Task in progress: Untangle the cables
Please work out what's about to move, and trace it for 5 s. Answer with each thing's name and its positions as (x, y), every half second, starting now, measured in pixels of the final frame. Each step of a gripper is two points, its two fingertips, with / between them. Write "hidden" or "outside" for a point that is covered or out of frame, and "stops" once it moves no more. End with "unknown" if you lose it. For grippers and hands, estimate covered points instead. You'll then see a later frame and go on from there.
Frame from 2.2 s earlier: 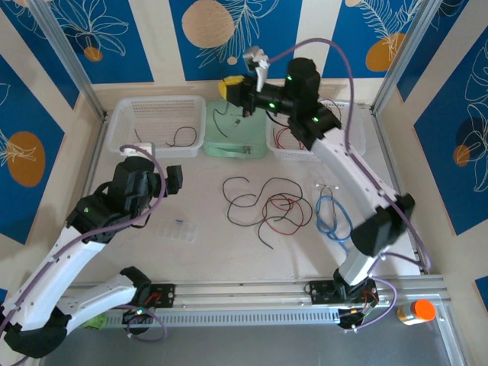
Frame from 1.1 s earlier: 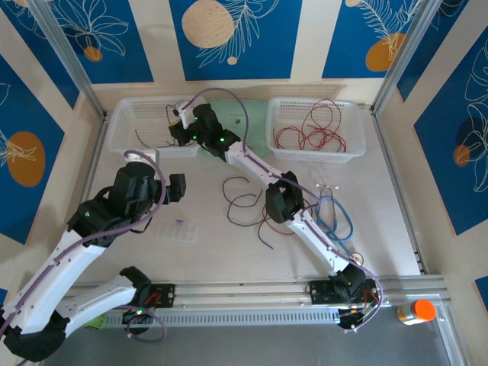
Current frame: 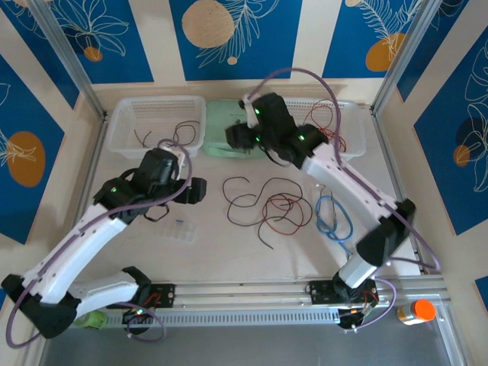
black cable: (262, 194) (262, 194) (262, 194) (262, 194) (262, 194) (262, 194) (261, 195) (250, 181) (233, 156) (216, 131) (207, 121)
black cable: (261, 211) (261, 211) (261, 211) (260, 210) (259, 209) (258, 208) (258, 208) (248, 207) (230, 204) (212, 202) (204, 201)
red cable: (284, 211) (284, 211) (284, 211) (283, 211) (282, 211) (281, 210) (281, 210) (270, 205) (250, 195) (231, 185) (223, 181)
robot's left gripper: (173, 180)/(200, 185) (210, 195)/(227, 198) (219, 200)/(232, 202) (220, 196)/(230, 197) (222, 194)/(229, 195) (220, 193)/(225, 194) (223, 193)/(224, 193) (231, 141)/(231, 141) (206, 83)/(207, 83) (192, 70)/(193, 70) (193, 74)/(193, 74)
robot's right gripper: (230, 133)/(247, 128) (279, 199)/(295, 199) (284, 203)/(299, 204) (290, 204)/(305, 205) (291, 205)/(305, 207) (290, 207)/(305, 209) (292, 206)/(306, 208) (293, 204)/(307, 207) (293, 202)/(306, 205) (256, 184)/(271, 189) (222, 168)/(236, 174)

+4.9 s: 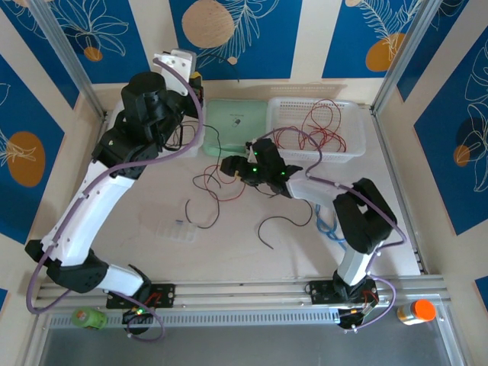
black cable: (208, 121) (201, 120) (197, 114) (180, 82) (161, 77) (163, 92) (170, 122) (167, 129) (165, 133) stops
black cable: (204, 201) (204, 201) (205, 199) (225, 203) (235, 207) (235, 207) (235, 207) (238, 207) (240, 207) stops
red cable: (223, 181) (220, 183) (227, 180) (251, 202) (258, 211) (258, 211) (258, 211) (260, 213) (263, 211) (266, 206) (267, 205)
robot's left gripper: (194, 74)/(195, 74) (185, 72)/(186, 72) (171, 63)/(171, 63) (148, 25)/(148, 25) (129, 14)/(130, 14) (141, 50)/(142, 50) (164, 111)/(165, 111) (154, 126)/(168, 123) (163, 121)/(184, 118) (192, 206)/(208, 208) (212, 199)/(222, 203)
robot's right gripper: (223, 167)/(237, 173) (220, 179)/(234, 180) (234, 179)/(235, 179) (274, 211)/(274, 211) (281, 215)/(281, 215) (282, 218)/(282, 218) (280, 216)/(281, 216) (283, 215)/(283, 215) (279, 211)/(279, 211) (281, 199)/(282, 199) (280, 199)/(280, 199)

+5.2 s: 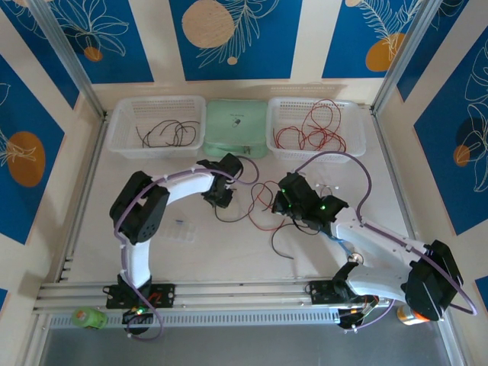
black cable: (242, 204) (239, 203) (224, 203) (221, 203) (221, 200) (221, 199) (220, 197) (217, 194) (197, 168) (177, 135) (160, 109)
red cable: (268, 204) (268, 205) (319, 140) (327, 109) (334, 99) (323, 113) (321, 130) (324, 136) stops
robot's left gripper: (214, 199)/(222, 202) (208, 199)/(209, 199) (188, 196)/(188, 196) (188, 197)/(188, 197) (191, 191)/(191, 191) (190, 189)/(191, 189) (188, 185)/(189, 185) (186, 179)/(186, 179) (185, 148)/(185, 148) (166, 99)/(167, 99) (139, 64)/(139, 64)
robot's right gripper: (280, 200)/(281, 200) (284, 199)/(285, 199) (326, 140)/(327, 140) (355, 92)/(356, 92) (348, 78)/(348, 78) (334, 98)/(334, 98) (323, 128)/(331, 131) (327, 124)/(343, 130) (323, 157)/(342, 163) (291, 193)/(309, 195) (285, 203)/(304, 205)

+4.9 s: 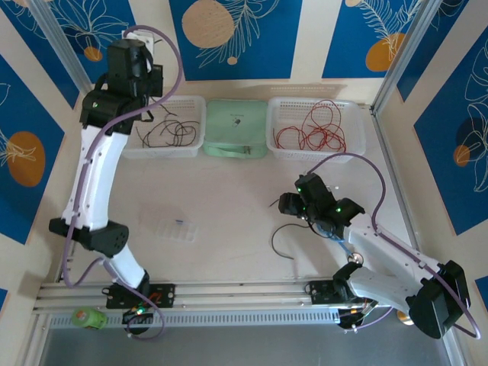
black cable: (162, 108) (156, 114) (170, 131) stops
black cable: (292, 225) (292, 225) (292, 225) (292, 225) (292, 225) (292, 225) (296, 231) (286, 220) (266, 194) (246, 168) (240, 167)
robot's left gripper: (142, 68)/(143, 68) (128, 77)/(129, 77) (149, 118)/(152, 118) (150, 127)/(169, 125) (150, 110)/(173, 105) (157, 142)/(180, 138) (155, 141)/(178, 139) (147, 141)/(170, 139) (140, 160)/(164, 154) (164, 155)/(182, 154) (207, 153)/(222, 168)
robot's right gripper: (286, 202)/(304, 204) (284, 209)/(303, 211) (287, 215)/(306, 217) (281, 223)/(299, 227) (287, 219)/(305, 227) (294, 219)/(309, 230) (302, 228)/(305, 230) (302, 227)/(303, 227) (269, 184)/(269, 184) (250, 157)/(250, 157) (242, 156)/(242, 156)

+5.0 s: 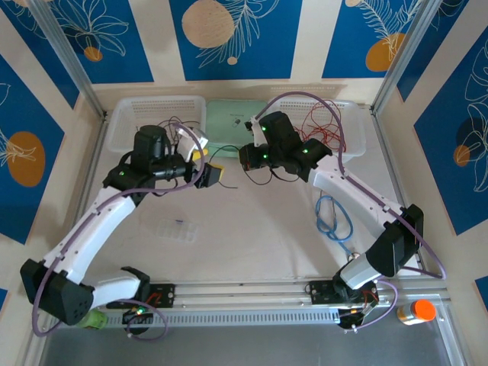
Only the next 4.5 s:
black cable: (240, 167) (242, 165) (223, 153) (179, 126) (157, 127) stops
robot's left gripper: (207, 152)/(222, 168) (214, 150)/(224, 160) (206, 141)/(207, 141) (164, 108)/(165, 108) (145, 119)/(145, 119) (146, 132)/(162, 127) (125, 109)/(153, 101) (119, 160)/(149, 155) (125, 197)/(153, 191) (140, 173)/(167, 172)
robot's right gripper: (242, 156)/(242, 156) (244, 154)/(244, 154) (240, 160)/(253, 157) (255, 183)/(270, 182) (262, 205)/(277, 206) (262, 208)/(277, 210) (271, 202)/(287, 204) (303, 191)/(329, 191) (321, 185)/(345, 188) (310, 164)/(334, 164)

